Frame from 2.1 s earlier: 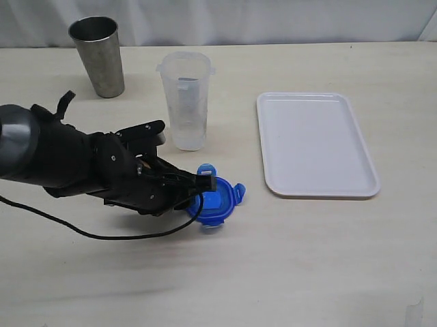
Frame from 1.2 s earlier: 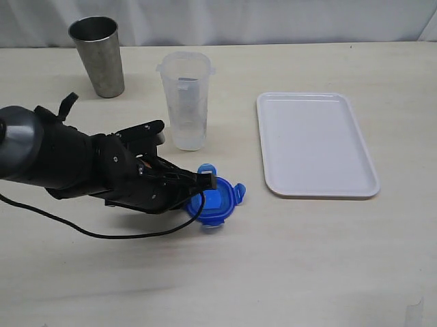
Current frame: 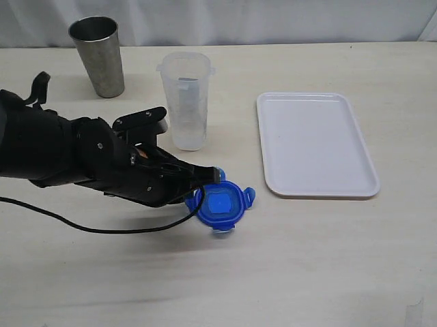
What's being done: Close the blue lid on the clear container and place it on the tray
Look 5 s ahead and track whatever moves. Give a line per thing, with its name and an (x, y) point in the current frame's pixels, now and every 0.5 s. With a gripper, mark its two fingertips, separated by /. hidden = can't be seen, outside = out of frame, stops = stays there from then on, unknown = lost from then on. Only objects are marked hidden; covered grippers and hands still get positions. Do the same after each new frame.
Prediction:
blue lid: (220, 203) (219, 202) (222, 202) (222, 202) (224, 202) (222, 205) (221, 211) (203, 201) (173, 142) (149, 69) (154, 8)
robot's left gripper: (188, 195)/(194, 194) (172, 199)/(192, 197) (168, 204)/(188, 201) (186, 198)/(206, 196) (186, 206)/(205, 204) (197, 203)/(199, 203) (198, 197)/(200, 197) (194, 178)/(196, 179) (164, 124)/(165, 126) (135, 47)/(137, 49) outside

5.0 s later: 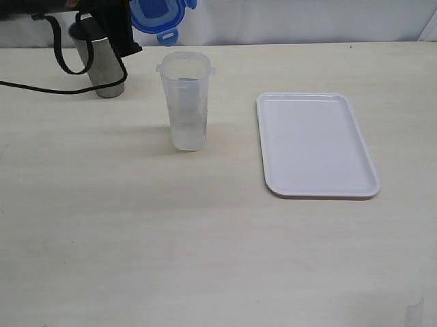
blue lid: (154, 8) (174, 1) (172, 3) (170, 5) (166, 30) (160, 17) (169, 27) (171, 26) (174, 24) stops
robot's left gripper: outside outside outside (169, 2)/(170, 4) (162, 0)/(162, 2) outside/(153, 2) (169, 7)/(170, 9) (162, 6)/(163, 9) (165, 5)/(165, 8) (168, 6)/(168, 9) (169, 11)/(170, 13)

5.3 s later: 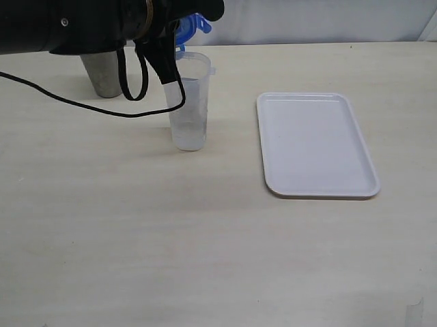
blue lid: (175, 27) (177, 31) (182, 34) (188, 37) (186, 42) (186, 48) (188, 53) (188, 61) (187, 64) stops
robot's left gripper: (170, 14)/(170, 16) (172, 20)/(173, 23) (173, 26)/(174, 29) (183, 33)/(183, 36) (187, 47)/(187, 50) (188, 58)/(189, 60) (193, 67)/(194, 69) (191, 74)/(192, 76) (192, 79)/(193, 82) (189, 82)/(189, 84) (195, 81)/(196, 83)

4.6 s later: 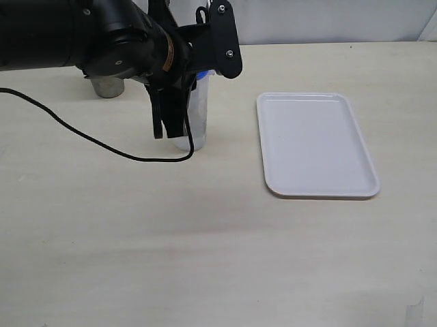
robot's left gripper: (189, 82)/(189, 84) (194, 81)/(195, 83) (193, 82)/(193, 84) (191, 83)/(191, 85) (192, 82)/(193, 84) (192, 82)/(193, 84) (189, 72)/(192, 97) (184, 67)/(189, 107) (171, 70)/(176, 115) (130, 63)/(136, 109) (91, 34)/(95, 47)

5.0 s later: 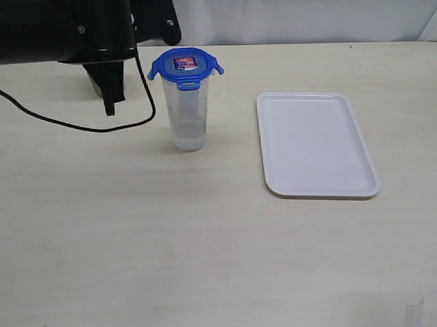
robot's left gripper: (91, 34)/(95, 47) outside outside (121, 78)/(121, 78) (129, 80)/(129, 80) (137, 94)/(137, 94) (146, 98)/(146, 98) (152, 100)/(152, 100) (150, 96)/(150, 96) (150, 95)/(150, 95) (149, 92)/(149, 92)
robot's right gripper: outside outside outside outside outside outside (295, 39)/(297, 38) (262, 47)/(263, 46) (235, 47)/(237, 46) (219, 57)/(220, 56) (218, 66)/(219, 65)

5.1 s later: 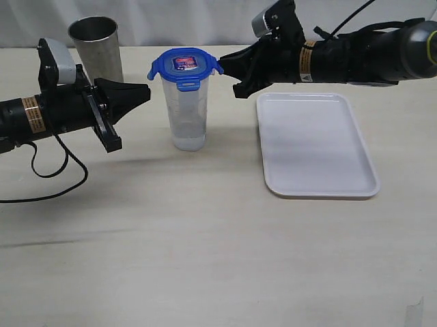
robot's left gripper: (149, 92)/(149, 92) (149, 92)/(149, 92) (149, 92)/(149, 92) (149, 92)/(149, 92) (148, 90)/(148, 90) (148, 90)/(148, 90) (147, 89)/(147, 89) (146, 79)/(146, 79) (146, 78)/(146, 78) stops

